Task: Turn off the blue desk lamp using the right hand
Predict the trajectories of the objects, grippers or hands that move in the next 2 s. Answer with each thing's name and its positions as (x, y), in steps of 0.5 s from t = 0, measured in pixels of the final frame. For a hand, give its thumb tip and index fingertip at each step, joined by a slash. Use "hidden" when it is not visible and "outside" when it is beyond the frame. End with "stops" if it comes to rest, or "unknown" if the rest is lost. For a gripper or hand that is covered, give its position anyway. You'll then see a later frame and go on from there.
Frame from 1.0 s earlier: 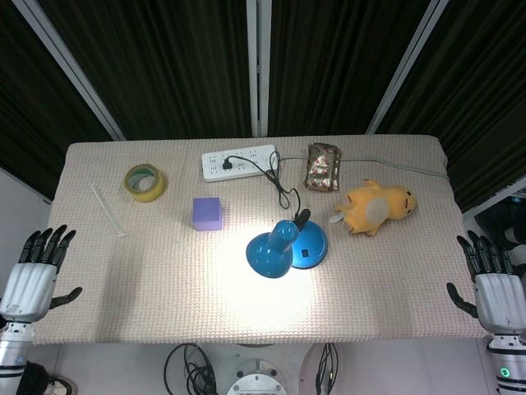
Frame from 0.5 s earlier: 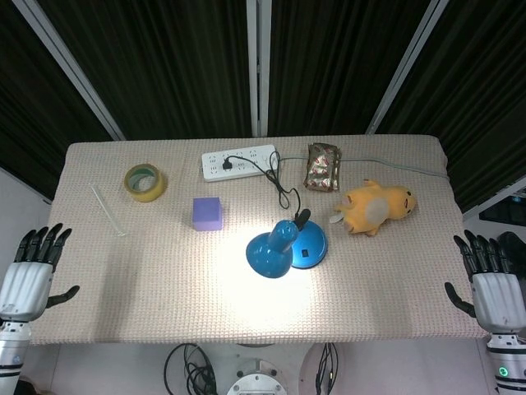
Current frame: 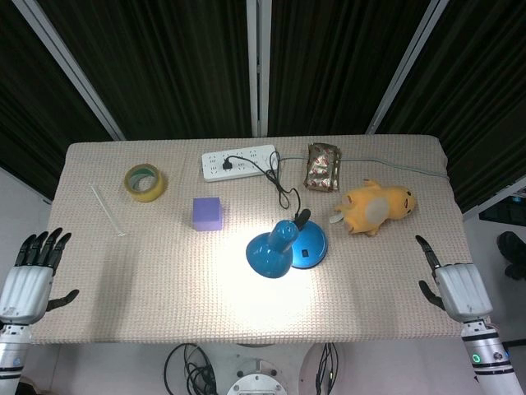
left robot hand: (78, 290)/(70, 234) (73, 292)/(64, 235) (70, 292)/(58, 236) (67, 292)/(54, 235) (65, 293)/(52, 236)
right robot hand: (421, 281)/(417, 236) (364, 282)/(350, 246) (333, 281)/(311, 251) (323, 279)/(302, 251) (321, 279)/(302, 251)

